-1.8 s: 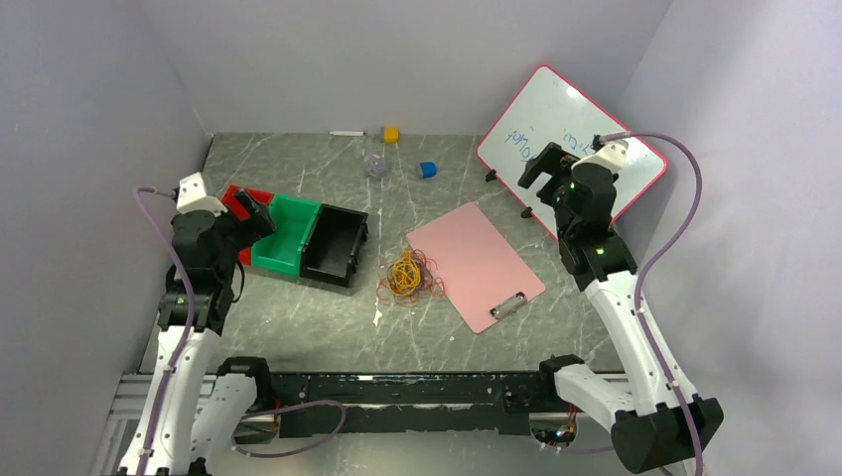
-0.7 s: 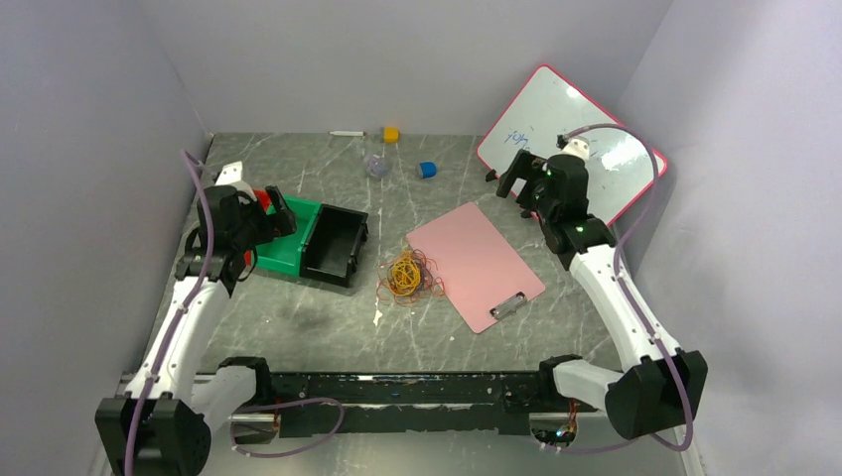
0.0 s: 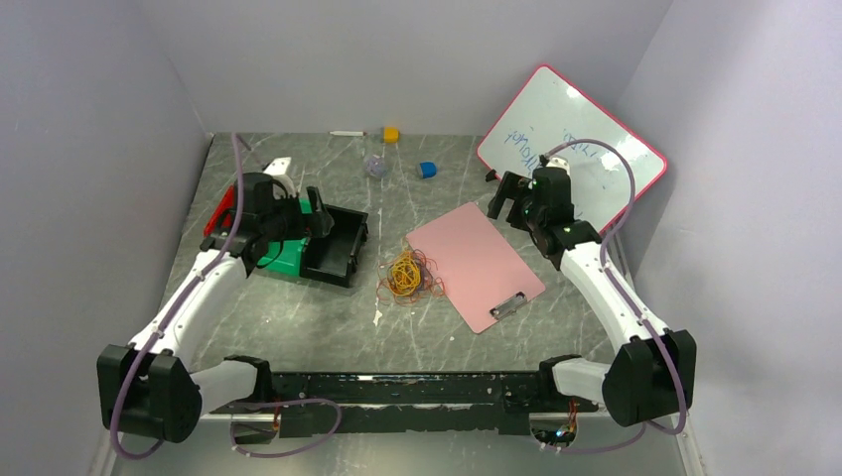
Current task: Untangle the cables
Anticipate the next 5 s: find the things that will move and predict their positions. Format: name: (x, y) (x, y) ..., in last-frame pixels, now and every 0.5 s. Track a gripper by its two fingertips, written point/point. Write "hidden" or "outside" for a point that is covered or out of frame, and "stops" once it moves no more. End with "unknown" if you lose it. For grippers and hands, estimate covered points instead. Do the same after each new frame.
black bin: (334, 245) (334, 245) (334, 245) (337, 234) (341, 222) stops
robot's left gripper: (298, 222)/(332, 221) (333, 222)/(364, 224) (351, 214)/(380, 215) (359, 209)/(387, 209) (356, 187)/(385, 187) (373, 223)/(395, 231) (394, 257)/(404, 263) (399, 259)/(399, 259) (398, 240)/(398, 240) (397, 232)/(397, 233) (389, 253)/(392, 254)
robot's right gripper: (491, 204)/(526, 215) (491, 210)/(526, 221) (491, 213)/(526, 223) (491, 214)/(526, 224) (498, 215)/(532, 227) (477, 226)/(507, 231) (469, 231)/(496, 235) (468, 232)/(494, 235) (467, 225)/(494, 227) (437, 228)/(464, 222) (442, 231)/(470, 226)

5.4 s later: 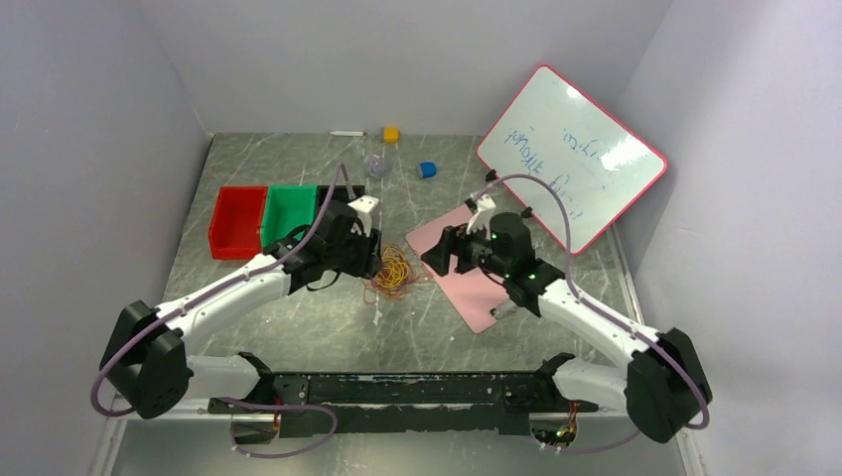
yellow cable: (393, 272) (392, 272) (391, 272) (391, 270) (395, 257) (399, 244) (405, 225) (425, 171) (476, 156) (544, 143) (635, 126)
yellow cable: (393, 271) (392, 271) (391, 271) (392, 271) (396, 270) (400, 269) (403, 267) (397, 258) (409, 246) (428, 241) (425, 258)
robot's left gripper: (369, 261)/(383, 266) (360, 266)/(374, 269) (361, 266)/(375, 269) (361, 266)/(375, 268) (360, 264)/(385, 266) (367, 253)/(392, 252) (374, 266)/(395, 265) (382, 273)/(391, 273) stops
robot's right gripper: (422, 256)/(443, 247) (405, 254)/(417, 250) (401, 261)/(409, 258) (399, 259)/(402, 258) (400, 240)/(400, 240) (401, 234)/(401, 234) (414, 182)/(414, 182) (448, 135)/(448, 135) (503, 109)/(503, 109) (591, 99)/(591, 99) (667, 96)/(667, 96)

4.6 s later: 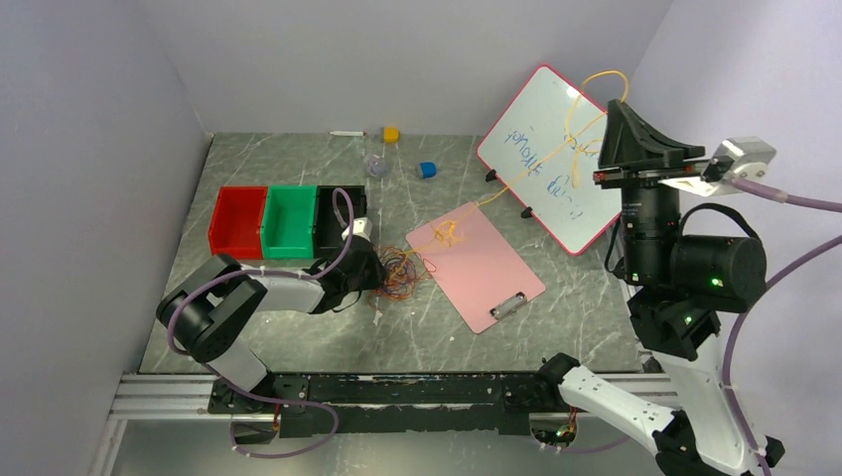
yellow cable: (568, 139) (661, 121) (569, 139) (447, 147) (364, 166) (340, 183) (340, 196) (341, 210) (341, 217) stops
yellow cable: (435, 241) (421, 265) (416, 268) stops
robot's left gripper: (386, 274)/(387, 274) (386, 273)/(387, 273) (369, 278)/(381, 278) (335, 252)/(356, 250) (273, 232)/(298, 225) (256, 244)/(280, 238) stops
robot's right gripper: (615, 97)/(615, 97) (696, 97)/(696, 97) (648, 78)/(648, 78) (457, 96)/(457, 96) (371, 124)/(371, 124) (336, 147)/(336, 147) (338, 163)/(338, 163) (337, 172)/(337, 172) (335, 209)/(335, 209) (341, 206)/(341, 206) (335, 214)/(344, 207)

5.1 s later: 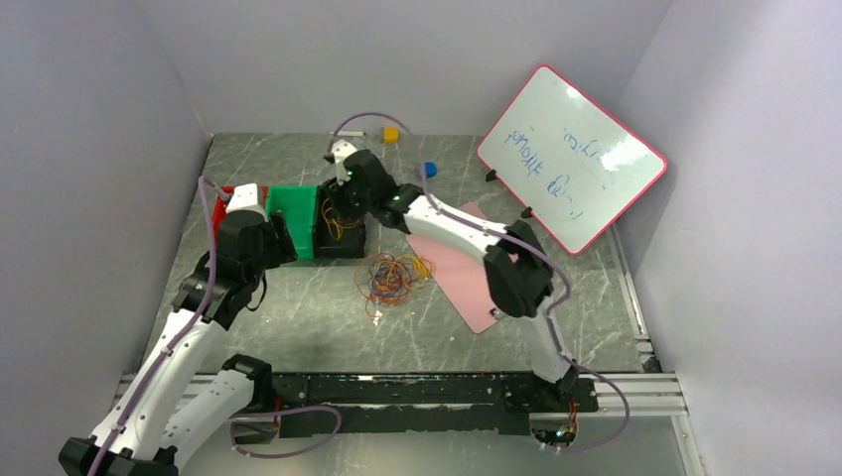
yellow cable: (414, 268) (414, 268) (414, 268) (414, 268) (414, 268) (406, 255) (400, 237) (396, 227) (400, 207) (392, 204) (384, 197)
robot's left gripper: (260, 244)/(289, 238) (347, 236)/(367, 241) (393, 236)/(410, 244) (395, 251)/(411, 260) (400, 259)/(402, 261) (401, 244)/(402, 245) (406, 207)/(407, 208) (407, 196)/(407, 197) (405, 194)/(406, 194) (375, 137)/(375, 137) (363, 131)/(363, 131)
robot's right gripper: (335, 208)/(350, 198) (433, 224)/(451, 223) (463, 239)/(480, 241) (463, 241)/(479, 243) (460, 241)/(475, 242) (452, 240)/(468, 240) (434, 232)/(452, 224) (406, 233)/(421, 220) (399, 212)/(418, 210) (407, 251)/(425, 250) (411, 259)/(428, 257)

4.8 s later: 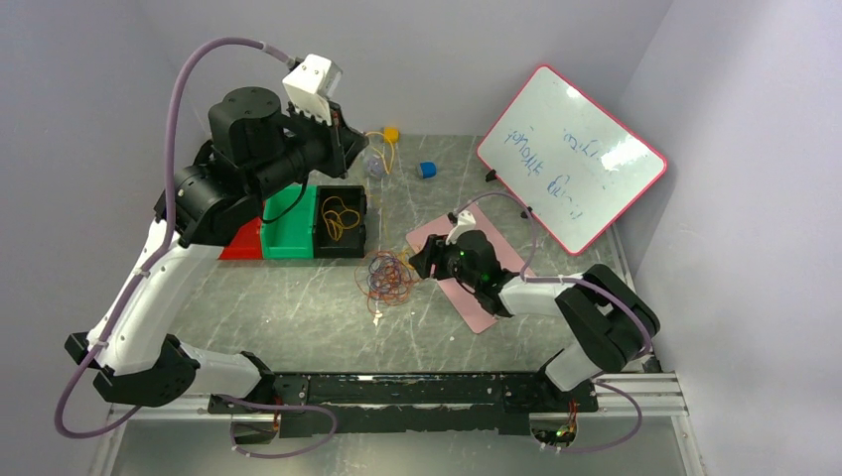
yellow cable: (389, 204) (372, 181) (357, 158) (371, 142) (383, 168) (391, 185) (379, 193) (371, 198) (261, 240) (230, 214) (245, 168)
robot's left gripper: (368, 138)/(369, 138) (330, 89)/(331, 89) (285, 39)/(286, 40) (259, 29)/(260, 29) (270, 100)/(271, 100) (277, 142)/(277, 142) (203, 168)/(204, 168) (180, 185)/(180, 185) (177, 189)/(177, 189) (198, 138)/(199, 138) (190, 55)/(191, 55)
robot's right gripper: (410, 259)/(427, 257) (415, 262)/(432, 261) (414, 253)/(436, 253) (463, 226)/(465, 226) (466, 210)/(474, 211) (468, 206)/(478, 207) (484, 196)/(497, 201) (487, 194)/(498, 196) (492, 193)/(495, 192) (475, 201)/(486, 200) (448, 226)/(464, 219)

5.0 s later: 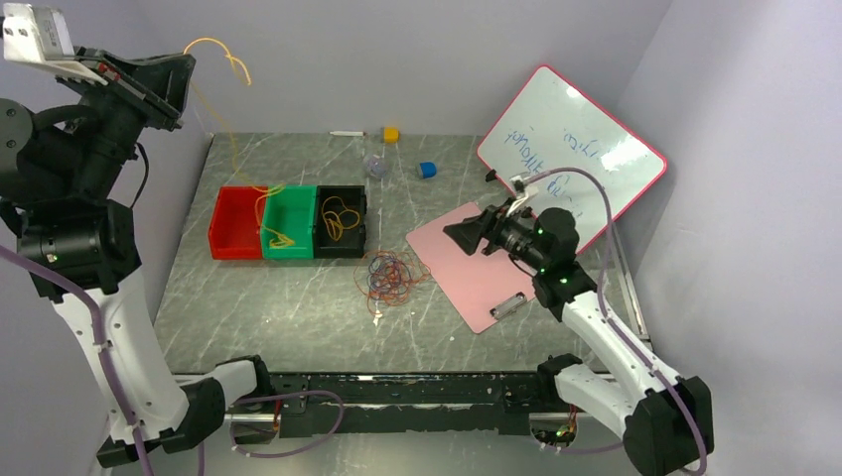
yellow cable: (247, 164) (303, 168) (341, 164) (348, 170) (350, 172) (350, 171) (349, 166) (351, 158) (356, 151) (350, 148) (344, 150)
robot's left gripper: (191, 54)/(192, 54) (250, 44)/(251, 44) (327, 50)/(328, 51) (337, 74)/(338, 75) (343, 76)/(344, 76) (342, 76)/(343, 76) (338, 61)/(338, 61) (340, 45)/(340, 46) (332, 32)/(333, 32) (332, 30)/(332, 30) (314, 28)/(315, 29)
robot's right gripper: (445, 227)/(462, 221) (426, 242)/(444, 234) (433, 242)/(454, 237) (436, 238)/(459, 237) (430, 238)/(453, 234) (415, 247)/(437, 240) (403, 257)/(423, 248) (384, 243)/(404, 234) (364, 232)/(379, 224) (370, 230)/(375, 228) (370, 234)/(377, 231)

